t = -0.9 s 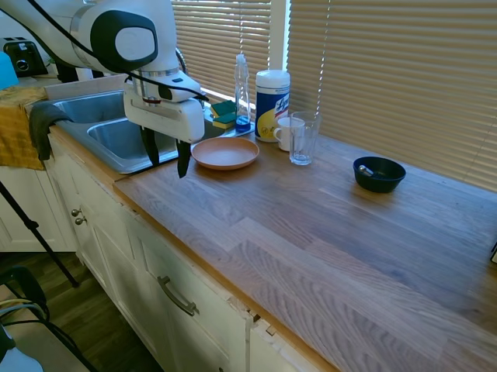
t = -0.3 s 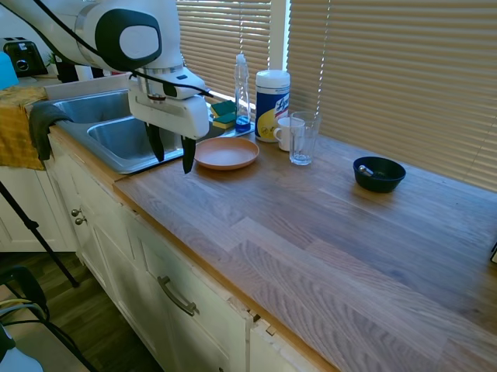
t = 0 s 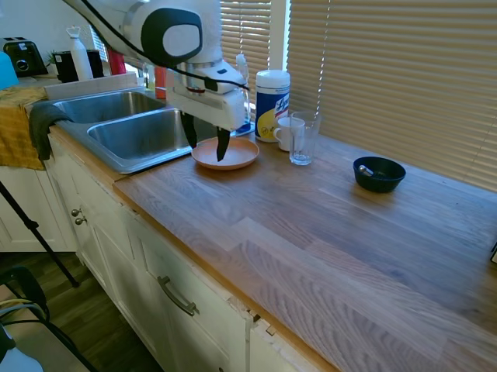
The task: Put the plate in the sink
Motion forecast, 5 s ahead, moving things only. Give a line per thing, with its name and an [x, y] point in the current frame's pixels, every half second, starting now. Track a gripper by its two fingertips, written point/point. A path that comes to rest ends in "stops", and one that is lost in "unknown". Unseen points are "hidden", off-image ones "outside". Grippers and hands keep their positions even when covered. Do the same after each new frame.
orange plate: [225, 153] [225, 153] [225, 153] [225, 153] [222, 152] [219, 151] [217, 145] [212, 135] [182, 116] [164, 112] [149, 129]
gripper: [218, 158]/[194, 147] [250, 157]/[227, 143] [259, 163]/[237, 149] [257, 163]/[235, 149] [251, 160]/[238, 152] [249, 161]/[244, 157] [249, 159]/[248, 159] [241, 139]/[241, 139] [214, 119]/[214, 119] [189, 106]/[189, 106] [173, 131]/[173, 131]

